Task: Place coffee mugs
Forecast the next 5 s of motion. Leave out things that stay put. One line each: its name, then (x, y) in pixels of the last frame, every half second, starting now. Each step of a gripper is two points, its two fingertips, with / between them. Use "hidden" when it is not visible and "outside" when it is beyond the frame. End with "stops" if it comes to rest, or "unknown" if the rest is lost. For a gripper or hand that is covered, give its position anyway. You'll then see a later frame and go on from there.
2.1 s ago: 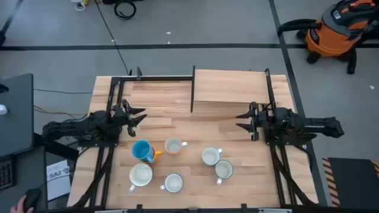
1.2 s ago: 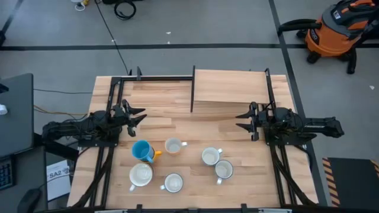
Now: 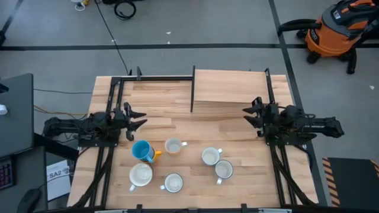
robot's right gripper: (244, 115)/(243, 108) (249, 111)/(246, 106) (249, 107)/(247, 101) (225, 116)/(224, 110) (211, 135)/(210, 129) (207, 143)/(207, 137) (207, 149)/(207, 143) (209, 149)/(209, 143) (211, 151)/(211, 145) stops

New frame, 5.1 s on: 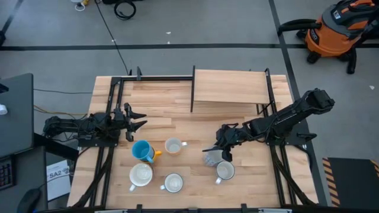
white mug with blue dotted pattern: (213, 156) (211, 153) (201, 137) (203, 96) (208, 75) (213, 53) (208, 58) (205, 63) (204, 68) stops
robot's right gripper: (213, 148)/(213, 147) (212, 145)/(212, 144) (204, 128)/(204, 127) (210, 87)/(211, 87) (224, 56)/(225, 56) (222, 51)/(223, 51) (213, 52)/(214, 52) (212, 58)/(213, 58) (210, 63)/(211, 62) stops

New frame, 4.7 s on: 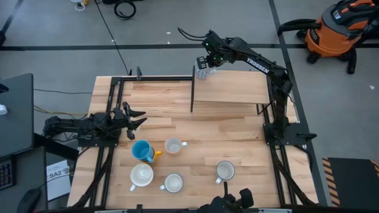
robot's right gripper: (210, 63)/(211, 63) (210, 64)/(211, 63) (209, 64)/(211, 64) (209, 65)/(211, 64) (208, 64)/(212, 64) (206, 62)/(211, 62) (205, 62)/(210, 62) (209, 57)/(214, 57) (211, 68)/(216, 67) (216, 108)/(220, 103) (224, 137)/(227, 132)

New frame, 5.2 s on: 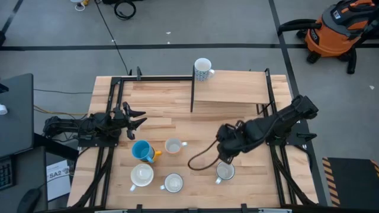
white patterned mug with dark rim: (225, 171) (225, 171) (225, 171) (225, 171) (224, 171) (222, 170) (220, 169) (216, 157) (211, 116) (210, 87) (209, 81)
robot's right gripper: (225, 147)/(228, 141) (228, 159)/(230, 154) (227, 162)/(229, 157) (227, 165)/(230, 160) (227, 165)/(229, 160) (225, 167)/(227, 162) (224, 165)/(225, 164) (218, 154)/(219, 153) (213, 107)/(214, 106) (212, 77)/(213, 76) (215, 74)/(216, 73)

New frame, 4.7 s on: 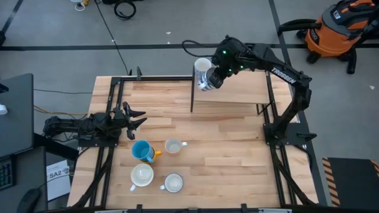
white patterned mug with dark rim: (209, 80) (208, 82) (206, 86) (204, 87) stops
robot's right gripper: (213, 75)/(214, 75) (211, 78)/(212, 77) (208, 81)/(209, 80) (206, 83)/(207, 82) (207, 83)/(207, 82) (207, 83)/(208, 82) (206, 83)/(207, 82) (206, 82)/(208, 80) (206, 81)/(209, 78) stops

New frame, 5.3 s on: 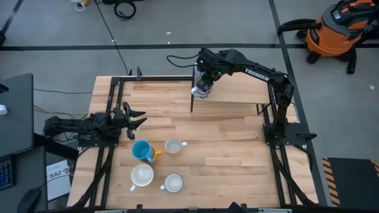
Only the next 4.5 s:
robot's left gripper: (146, 113)/(147, 118) (146, 113)/(147, 118) (146, 113)/(147, 118) (146, 113)/(147, 117) (144, 107)/(144, 111) (160, 116)/(162, 120) (169, 129)/(171, 132) (168, 137)/(171, 140) (170, 138)/(171, 141) (176, 136)/(176, 136)
robot's right gripper: (205, 81)/(209, 77) (206, 81)/(209, 77) (207, 69)/(210, 65) (201, 78)/(204, 75) (205, 104)/(207, 99) (216, 121)/(216, 115) (223, 123)/(223, 117) (221, 123)/(221, 117) (220, 122)/(220, 116) (218, 120)/(218, 114)

